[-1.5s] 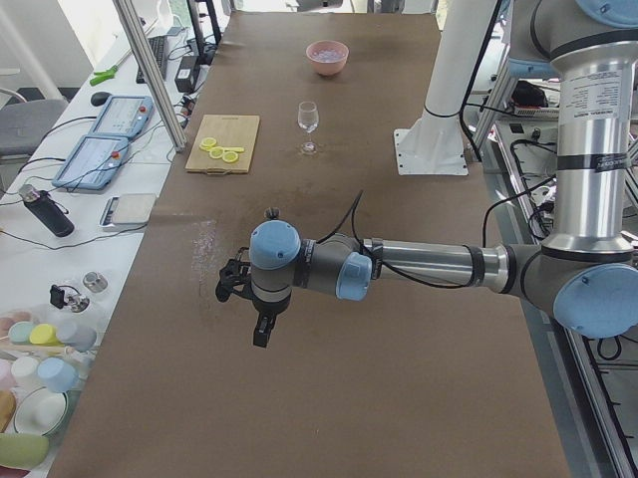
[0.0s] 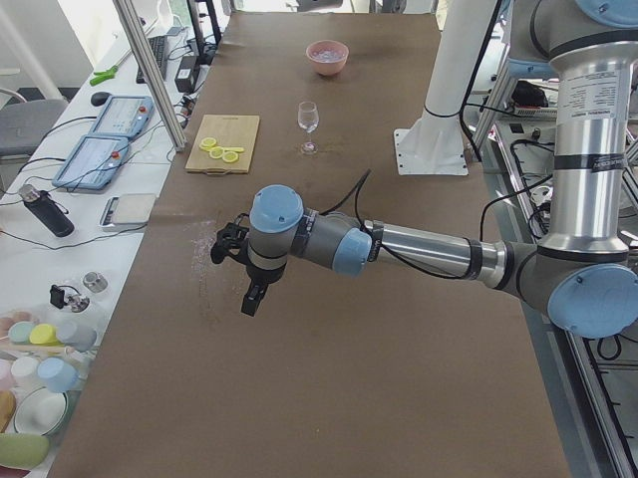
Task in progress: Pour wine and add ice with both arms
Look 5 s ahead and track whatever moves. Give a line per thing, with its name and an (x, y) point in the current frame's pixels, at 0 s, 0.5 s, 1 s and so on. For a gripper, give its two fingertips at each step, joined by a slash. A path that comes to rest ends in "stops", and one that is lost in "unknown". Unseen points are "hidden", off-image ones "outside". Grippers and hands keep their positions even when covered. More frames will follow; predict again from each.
robot's left gripper: (251, 310)/(268, 278) (231, 294)/(252, 265) (225, 281)/(248, 255) (232, 236)/(253, 212) (248, 216)/(263, 191) (262, 207)/(274, 182) (272, 214)/(282, 192) (279, 219)/(287, 198) (275, 222)/(282, 201) (273, 228)/(279, 208) (272, 233)/(277, 213)

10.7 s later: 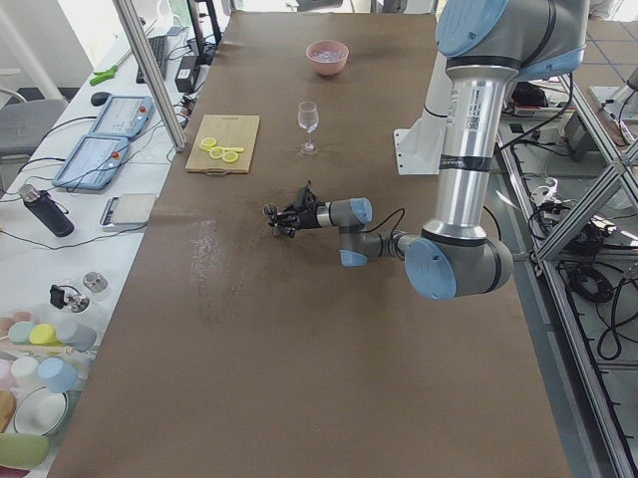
steel jigger: (273, 220) (281, 200) (289, 179) (297, 159) (310, 149) (312, 139) (313, 128) (313, 124) (312, 119) stops
robot's left gripper: (270, 224)/(271, 219) (270, 208)/(272, 204) (277, 187)/(280, 183) (293, 163)/(297, 160) (309, 153)/(313, 151) (312, 141)/(317, 140) (309, 129)/(314, 128) (308, 127)/(313, 126) (309, 121)/(314, 121) stops

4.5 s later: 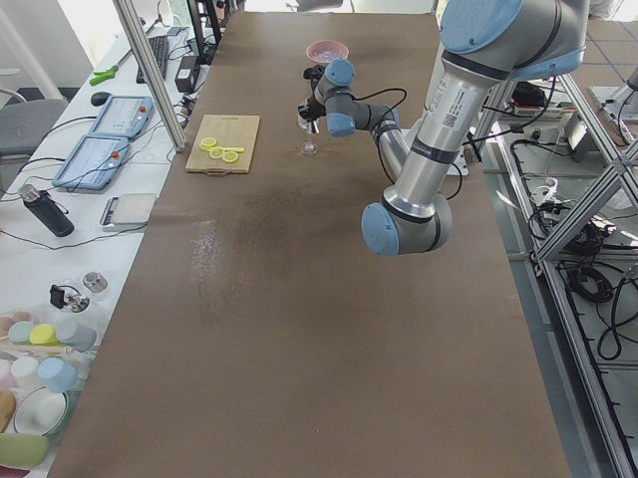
steel jigger: (310, 117) (308, 117) (308, 115) (308, 113) (308, 111) (309, 109) (310, 108) (309, 106) stops
robot's left gripper: (308, 121)/(313, 120) (304, 121)/(309, 121) (304, 116)/(309, 116) (302, 116)/(307, 116) (306, 117)/(311, 117) (306, 115)/(311, 116) (306, 114)/(311, 115) (305, 111)/(310, 112) (302, 112)/(307, 114) (300, 111)/(305, 113) (301, 107)/(306, 109)

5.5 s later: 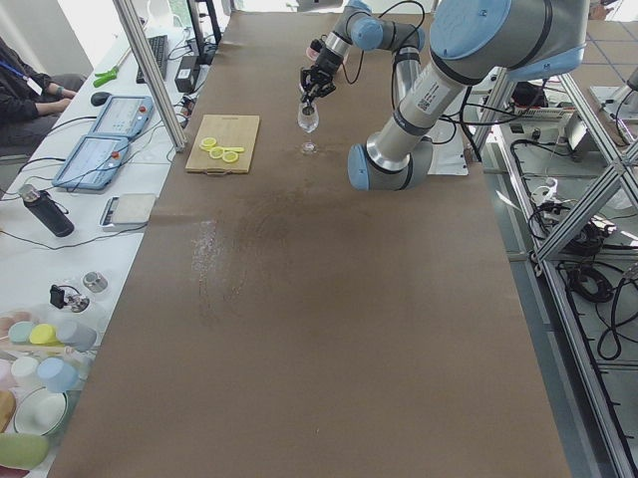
steel jigger: (307, 99) (308, 97) (309, 94) (312, 89) (309, 93) (300, 109) (291, 125) (286, 147) (283, 172) (278, 195) (273, 211)
robot's left gripper: (302, 104)/(307, 106) (304, 101)/(308, 104) (304, 100)/(309, 103) (306, 94)/(311, 96) (307, 90)/(312, 92) (292, 106)/(297, 106) (282, 126)/(287, 125) (283, 149)/(288, 147) (285, 180)/(290, 178) (279, 202)/(284, 198) (267, 212)/(271, 208)

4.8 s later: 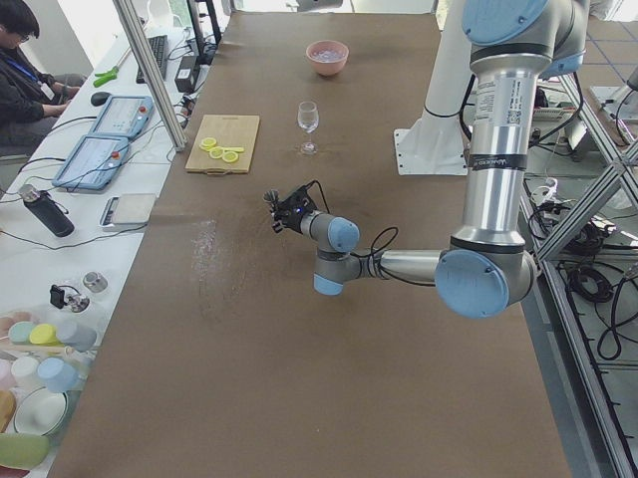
steel jigger: (275, 209) (270, 215) (265, 221) (263, 227) (269, 230) (275, 233) (276, 237) stops
robot's left gripper: (271, 211)/(276, 207) (263, 215)/(267, 211) (259, 223)/(262, 218) (260, 232)/(263, 227) (269, 235)/(272, 230) (272, 238)/(275, 233) (272, 241)/(276, 235) (271, 243)/(279, 232) (271, 248)/(285, 230) (281, 257)/(295, 238) (302, 267)/(317, 247)

